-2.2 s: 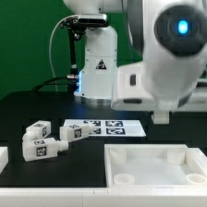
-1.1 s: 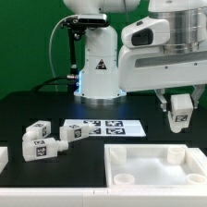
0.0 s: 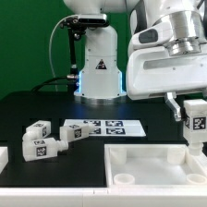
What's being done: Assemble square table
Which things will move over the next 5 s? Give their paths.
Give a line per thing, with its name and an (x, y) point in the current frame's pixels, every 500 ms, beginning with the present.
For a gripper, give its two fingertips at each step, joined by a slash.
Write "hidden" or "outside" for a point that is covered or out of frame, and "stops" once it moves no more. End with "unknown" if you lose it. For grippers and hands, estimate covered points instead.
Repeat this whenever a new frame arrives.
white table leg: (195, 126) (196, 129) (196, 141) (196, 150) (197, 155) (197, 160) stops
gripper: (186, 119)/(203, 117) (186, 116)/(204, 115) (188, 136)/(205, 134) (187, 141)/(205, 140) (184, 149)/(202, 148) (188, 154)/(205, 152) (180, 141)/outside (176, 148)/outside (185, 151)/outside (188, 149)/outside (196, 149)/outside

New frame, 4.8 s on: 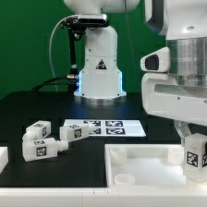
gripper: (192, 149)/outside (197, 149)/outside (191, 147)/outside (176, 151)/outside (180, 153)/outside (189, 152)/outside (188, 151)/(204, 155) (185, 148)/(205, 156) (181, 147)/outside (179, 152)/outside (191, 150)/outside

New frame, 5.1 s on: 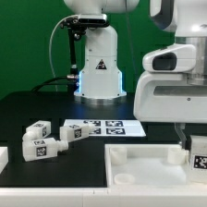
gripper: (191, 149)/outside (194, 148)/outside (198, 147)/outside (187, 147)/outside (180, 153)/outside (188, 154)/outside (191, 151)/outside (193, 151)/(205, 157) (197, 151)/(202, 158) (200, 151)/(201, 158) (195, 143)/outside

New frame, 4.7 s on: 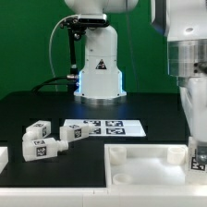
gripper: (198, 148)/(203, 159) (198, 142)/outside (192, 132)/outside (180, 127)/outside (151, 116)/(186, 123) (109, 115)/(133, 121) (87, 113)/(108, 120) (46, 115)/(57, 122) (39, 127)/(45, 136) (40, 130)/(46, 139) (43, 131)/(47, 144)

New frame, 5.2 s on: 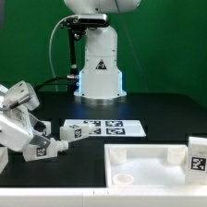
white table leg: (44, 149) (44, 149) (44, 149) (44, 149) (51, 143) (70, 123) (76, 125) (93, 127) (98, 128) (107, 129) (114, 128)
gripper: (42, 131)/(47, 144) (36, 137)/(45, 147) (36, 143)/(44, 155) (37, 146)/(42, 153) (43, 142)/(47, 147) (63, 121)/(68, 124) (76, 122)/(85, 124) (88, 124)/(101, 125) (93, 124)/(109, 124) (102, 125)/(121, 126) (106, 125)/(125, 126)

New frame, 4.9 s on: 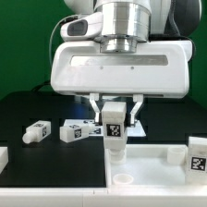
white table leg: (114, 129) (114, 126) (122, 129) (129, 131) (122, 137) (126, 146) (126, 154) (125, 159) (124, 159) (125, 159) (126, 159)
gripper: (105, 125)/(124, 126) (104, 120)/(123, 123) (107, 123)/(126, 125) (128, 126)/(147, 127) (106, 131)/(126, 132) (115, 141)/(134, 142) (116, 149)/(135, 150) (116, 155)/(134, 156) (109, 154)/(142, 157) (101, 146)/(145, 146) (112, 152)/(154, 151)

